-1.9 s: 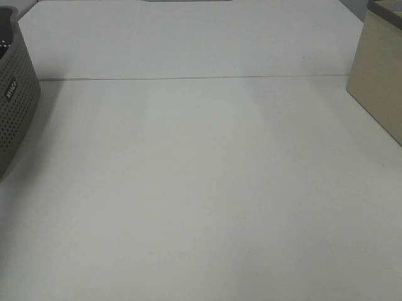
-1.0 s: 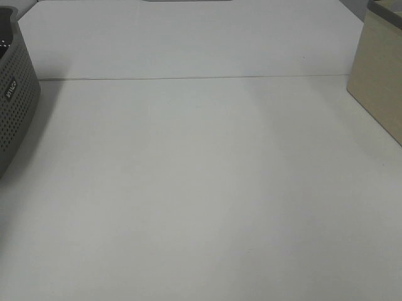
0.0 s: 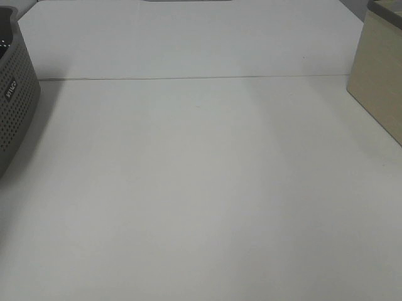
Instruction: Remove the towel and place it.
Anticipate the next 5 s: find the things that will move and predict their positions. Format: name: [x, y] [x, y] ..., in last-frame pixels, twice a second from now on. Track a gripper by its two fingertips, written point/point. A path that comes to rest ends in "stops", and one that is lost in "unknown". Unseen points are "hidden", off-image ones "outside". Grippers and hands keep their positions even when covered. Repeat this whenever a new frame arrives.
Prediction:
blue towel: hidden [2, 53] hidden [6, 73] [22, 64] [70, 53] [105, 55] [106, 58] [106, 58] [108, 57] [110, 57]
right gripper: outside outside outside outside [335, 149]/[365, 119] [274, 109]/[291, 85] [209, 78]/[217, 59] [181, 96]/[191, 73] [173, 120]/[186, 90] [163, 106]/[184, 76] [164, 96]/[173, 85]

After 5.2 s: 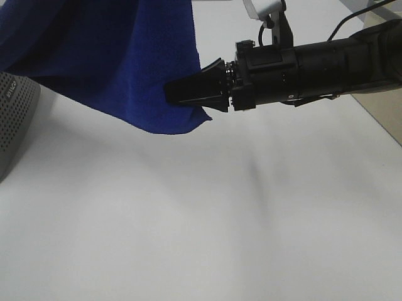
blue towel: [111, 58] [112, 48] [85, 28] [129, 61] [220, 58] [180, 54] [170, 51] [175, 46] [186, 47] [195, 48] [182, 51]
right gripper: [165, 93]/[168, 89] [188, 73]/[188, 68] outside outside outside outside outside outside outside outside outside

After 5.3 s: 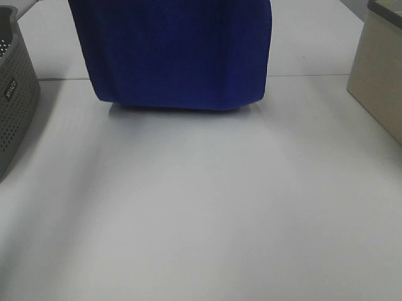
blue towel: [175, 53] [173, 69] [173, 71] [175, 75] [183, 95] [189, 103] [192, 89] [193, 68] [195, 58] [198, 52] [201, 46]

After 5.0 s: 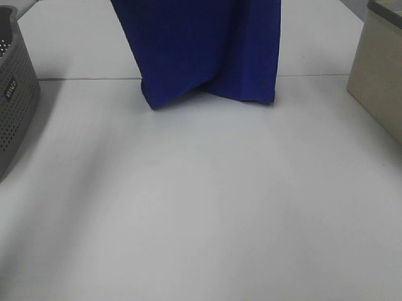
blue towel: [201, 46] [185, 56] [181, 61] [191, 88] [202, 114] [210, 144] [206, 188] [207, 210] stops

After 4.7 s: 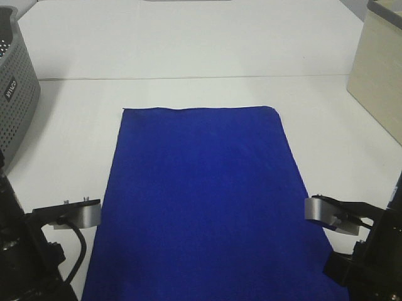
left gripper: outside outside outside outside [90, 225]/[121, 237] [82, 121]/[108, 121] [91, 119]/[115, 116] [101, 123]/[123, 118] [103, 124]/[124, 119] [105, 124]/[125, 119] [127, 122]/[149, 118]
right gripper: outside outside outside outside [296, 194]/[329, 204] [291, 96]/[328, 112] [281, 94]/[316, 109] [271, 99]/[304, 111] [268, 104]/[300, 115] [266, 106]/[296, 117] [248, 109]/[279, 115]

